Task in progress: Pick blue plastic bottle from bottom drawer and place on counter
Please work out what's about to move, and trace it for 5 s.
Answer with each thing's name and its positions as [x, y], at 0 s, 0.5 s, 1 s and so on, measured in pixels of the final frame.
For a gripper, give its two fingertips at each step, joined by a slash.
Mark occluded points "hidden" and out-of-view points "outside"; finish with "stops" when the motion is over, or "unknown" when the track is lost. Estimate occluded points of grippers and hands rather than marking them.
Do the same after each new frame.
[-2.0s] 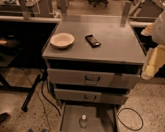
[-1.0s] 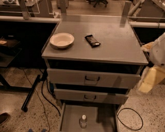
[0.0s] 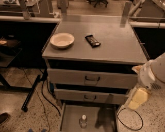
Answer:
robot gripper with yellow fingers: [127, 109]/[132, 69] [121, 118]/[126, 81] [119, 121]/[124, 86] [115, 123]/[120, 91] [111, 126]/[116, 95] [109, 129]/[114, 99] [104, 131]/[110, 105] [101, 131]/[107, 108] [97, 131]/[103, 108] [93, 130]/[100, 109] [93, 131]/[99, 111]

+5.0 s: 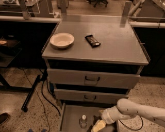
robot gripper with yellow fingers: [93, 131]/[99, 111] [85, 131]/[93, 112] [83, 131]/[91, 113] [83, 131]/[90, 113] [82, 130]/[90, 113] [82, 129]/[90, 112] [81, 129]/[89, 113] [80, 129]/[88, 114] [79, 130]/[86, 115] [79, 130]/[85, 116] [78, 129]/[82, 119]

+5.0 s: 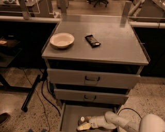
clear plastic bottle with white cap: [82, 123] [81, 124] [81, 125] [81, 125] [81, 124] [82, 120] [85, 114] [86, 113] [90, 108] [94, 104] [96, 102]
robot gripper with yellow fingers: [78, 129]/[82, 119] [78, 127]/[82, 119] [79, 126]/[81, 120] [79, 126]/[81, 119] [80, 124]/[82, 118] [81, 120]/[83, 114] [82, 114]/[85, 108] [84, 113]/[86, 106] [87, 108]/[90, 102] [90, 105]/[93, 98] [92, 103]/[95, 96]

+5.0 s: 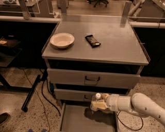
clear plastic bottle with white cap: [96, 102] [98, 100] [101, 94] [106, 87] [108, 86] [114, 81] [118, 76] [121, 72] [127, 66] [133, 61] [139, 56]
robot gripper with yellow fingers: [92, 103]/[95, 96] [94, 101]/[96, 93] [97, 95]/[100, 87] [100, 88]/[104, 80] [103, 88]/[106, 79] [108, 82]/[112, 73] [112, 78]/[116, 68] [114, 74]/[119, 64] [120, 69]/[124, 57] [125, 64]/[130, 52] [131, 60]/[136, 47]

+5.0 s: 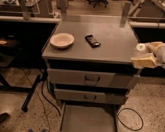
clear plastic bottle with white cap: [139, 56] [136, 45] [134, 35] [132, 36] [131, 35] [127, 38] [123, 40] [122, 42] [120, 43] [122, 40] [124, 38]
robot gripper with yellow fingers: [131, 60]/[136, 47] [128, 49]/[134, 36] [126, 38]/[132, 25] [125, 38]/[131, 26] [125, 36]/[129, 26] [123, 39]/[126, 29] [120, 41]/[123, 31] [119, 42]/[122, 33] [118, 42]/[120, 33] [120, 39]/[122, 30] [122, 36]/[124, 28]

